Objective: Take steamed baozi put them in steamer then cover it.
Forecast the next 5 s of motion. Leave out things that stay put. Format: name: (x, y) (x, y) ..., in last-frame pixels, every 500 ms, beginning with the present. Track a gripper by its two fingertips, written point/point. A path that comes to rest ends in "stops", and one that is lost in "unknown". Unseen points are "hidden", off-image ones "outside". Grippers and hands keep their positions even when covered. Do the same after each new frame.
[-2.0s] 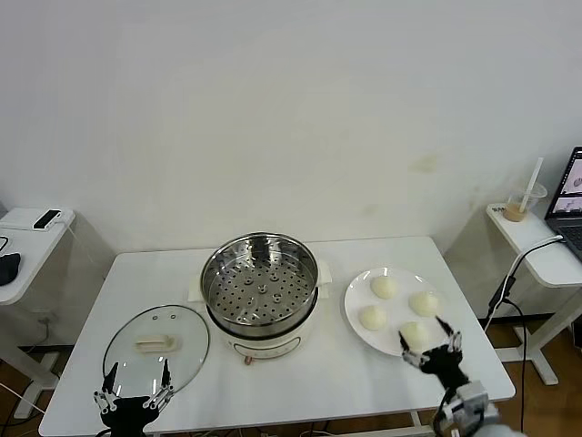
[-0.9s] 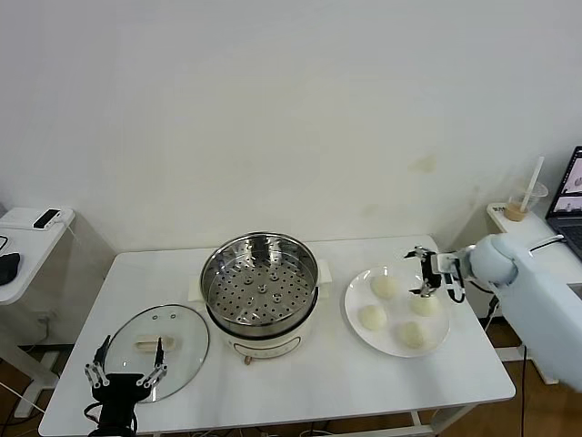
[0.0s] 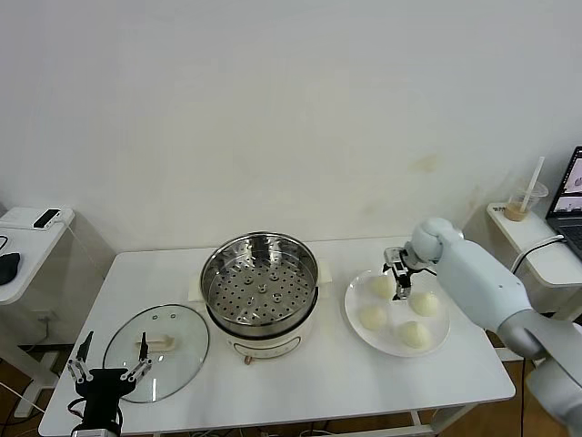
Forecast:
white baozi: (384, 287) (386, 275) (388, 264) (390, 252) (345, 219) (283, 231) (259, 250) (258, 256) (256, 261) stops
robot's left gripper: (92, 333)/(143, 334) (90, 334)/(141, 334) (90, 333)/(141, 334) (97, 332)/(147, 333) (93, 329)/(143, 331) (88, 329)/(139, 330) (83, 331)/(134, 331) (82, 330)/(134, 329) (80, 327)/(133, 327) (80, 319)/(133, 320) (91, 315)/(142, 318)
robot's right gripper: (383, 272)/(390, 299) (383, 275)/(388, 297) (389, 270)/(394, 289) (379, 229)/(386, 251) (319, 204)/(329, 227) (262, 231)/(279, 251) (247, 250)/(268, 263) (247, 254)/(271, 263) (247, 242)/(276, 256) (285, 211)/(307, 238) (361, 242)/(375, 275)

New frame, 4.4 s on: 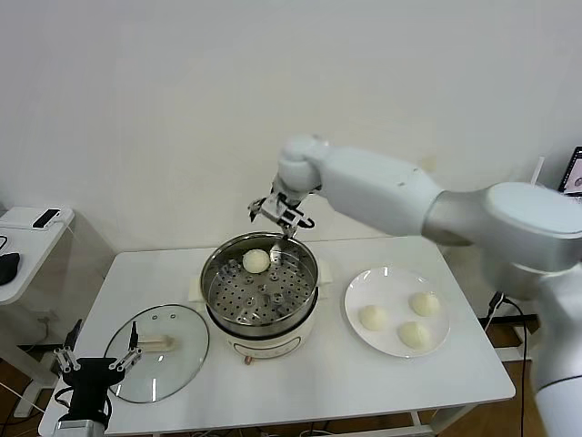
white baozi: (373, 318) (373, 318) (373, 318) (373, 318) (373, 318) (372, 315) (357, 289) (335, 248) (284, 247) (241, 270) (232, 279)
robot's left gripper: (81, 321)/(134, 322) (90, 316)/(141, 318) (91, 316)/(141, 318) (88, 317)/(139, 318) (86, 317)/(137, 318) (85, 316)/(136, 317) (89, 313)/(140, 315) (92, 309)/(143, 311) (82, 303)/(134, 305) (75, 304)/(128, 306) (73, 302)/(126, 304)
robot's right gripper: (269, 212)/(293, 237) (351, 233)/(366, 265) (378, 276)/(390, 308) (374, 297)/(384, 327) (368, 302)/(378, 331) (370, 307)/(377, 327) (374, 273)/(380, 294) (334, 224)/(340, 247) (266, 242)/(271, 266) (235, 265)/(238, 288) (230, 270)/(232, 297)

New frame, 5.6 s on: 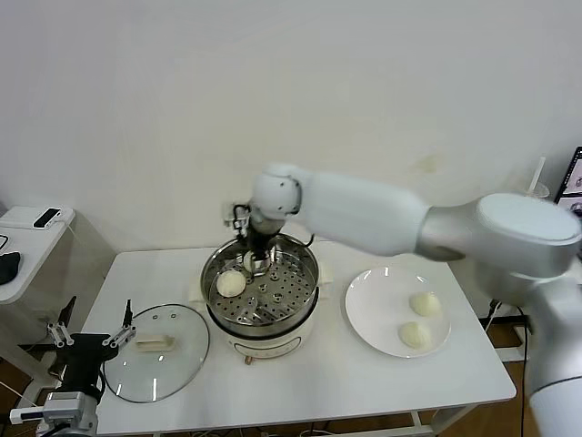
white baozi: (414, 334) (414, 334) (414, 334) (414, 334) (413, 334) (412, 331) (412, 311) (377, 276) (318, 239) (293, 254) (275, 282)
robot's left gripper: (75, 299)/(128, 301) (79, 302)/(131, 304) (84, 306)/(135, 309) (83, 309)/(134, 312) (82, 310)/(133, 312) (83, 309)/(134, 312) (82, 306)/(133, 309) (81, 304)/(132, 307) (75, 306)/(126, 308) (66, 307)/(119, 309) (64, 308)/(117, 309)
robot's right gripper: (262, 240)/(269, 272) (351, 249)/(363, 283) (404, 293)/(418, 326) (416, 316)/(429, 349) (409, 317)/(420, 348) (410, 322)/(418, 345) (412, 301)/(420, 323) (382, 235)/(389, 258) (302, 222)/(314, 245) (251, 271)/(271, 289) (246, 298)/(270, 311)

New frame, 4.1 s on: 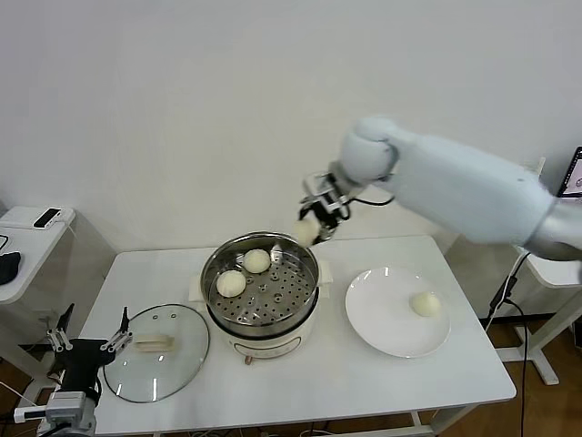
white baozi: (306, 231) (289, 260) (272, 288) (258, 310) stops
robot's right gripper: (287, 229)/(301, 251) (247, 278)/(268, 295) (246, 302)/(270, 315) (243, 299)/(276, 315) (263, 253)/(291, 277) (355, 233)/(371, 264) (426, 271)/(438, 302) (432, 287)/(444, 316) (424, 288)/(434, 316) (423, 293)/(431, 316) (425, 288)/(430, 306)

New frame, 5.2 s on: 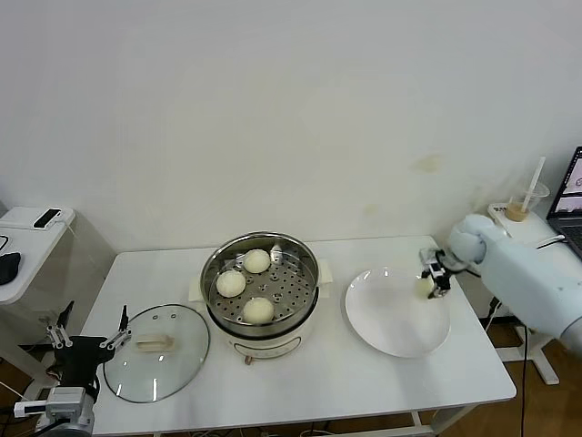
white baozi: (425, 287) (365, 261) (305, 236) (285, 264) (285, 275) (287, 280) stops
robot's left gripper: (73, 303)/(124, 306) (78, 300)/(129, 304) (76, 300)/(128, 304) (73, 301)/(125, 304) (73, 300)/(124, 304) (73, 300)/(125, 304) (77, 300)/(128, 303) (89, 302)/(138, 306) (90, 315)/(133, 328) (109, 333)/(128, 355) (133, 329)/(143, 352)
robot's right gripper: (423, 274)/(428, 292) (373, 218)/(379, 239) (299, 229)/(304, 252) (286, 260)/(290, 282) (289, 268)/(292, 289) (288, 258)/(291, 290) (279, 231)/(275, 267) (309, 201)/(286, 231) (406, 238)/(370, 251) (458, 279)/(419, 284) (476, 295)/(435, 298)

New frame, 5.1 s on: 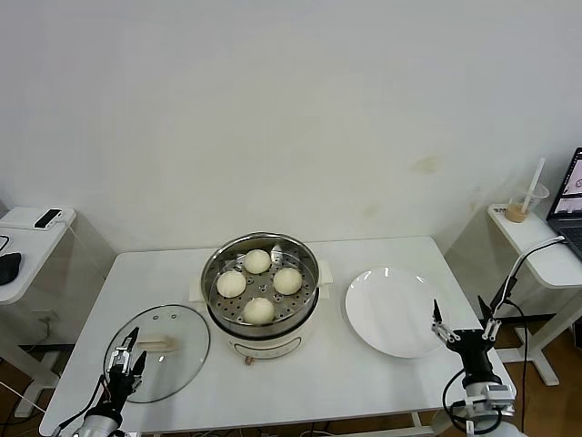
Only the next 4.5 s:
glass lid with cream handle: (156, 353) (156, 353) (156, 353) (156, 353) (155, 353) (152, 352) (142, 345) (96, 326) (108, 300) (167, 284)
robot's left gripper: (137, 328)/(145, 352) (142, 324)/(149, 347) (142, 316)/(149, 339) (144, 310)/(151, 333) (146, 313)/(152, 329) (148, 322)/(149, 324) (133, 315)/(135, 316) (88, 291)/(89, 293) (98, 263)/(100, 265) (162, 245)/(164, 248)
robot's right gripper: (479, 298)/(437, 300) (483, 305)/(440, 307) (477, 310)/(435, 313) (472, 313)/(430, 317) (468, 314)/(426, 319) (465, 312)/(424, 317) (462, 307)/(421, 314) (461, 308)/(420, 315) (459, 311)/(418, 318) (443, 312)/(404, 320)

